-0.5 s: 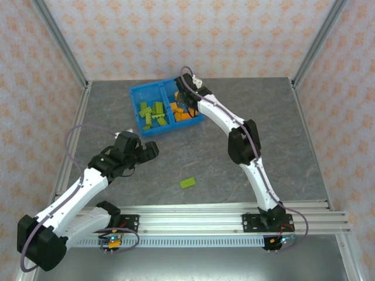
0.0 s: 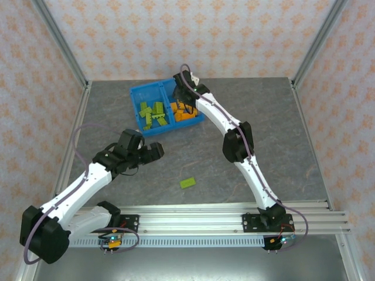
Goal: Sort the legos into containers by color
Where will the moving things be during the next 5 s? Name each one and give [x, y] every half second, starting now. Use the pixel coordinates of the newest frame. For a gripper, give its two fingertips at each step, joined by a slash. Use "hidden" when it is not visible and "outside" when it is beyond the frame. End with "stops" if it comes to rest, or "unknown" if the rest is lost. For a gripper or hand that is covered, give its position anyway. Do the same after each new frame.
green rectangular lego brick: [187, 183] hidden hidden hidden hidden hidden hidden [149, 104] stops
robot's left gripper: [142, 158]/[160, 151] [168, 172]/[188, 174] [184, 177]/[196, 188] [182, 182]/[189, 189] [179, 178]/[185, 183] [162, 126]/[169, 129] [144, 96]/[152, 96] [144, 97]/[156, 95] [120, 100]/[139, 98] [107, 131]/[131, 129] [106, 140]/[129, 138]
robot's right gripper: [177, 94]/[187, 98] [198, 100]/[214, 102] [218, 148]/[239, 144] [220, 158]/[240, 153] [219, 157]/[239, 153] [216, 153]/[236, 149] [217, 150]/[237, 148] [219, 146]/[240, 145] [256, 135]/[280, 141] [270, 135]/[289, 144] [256, 130]/[275, 136]

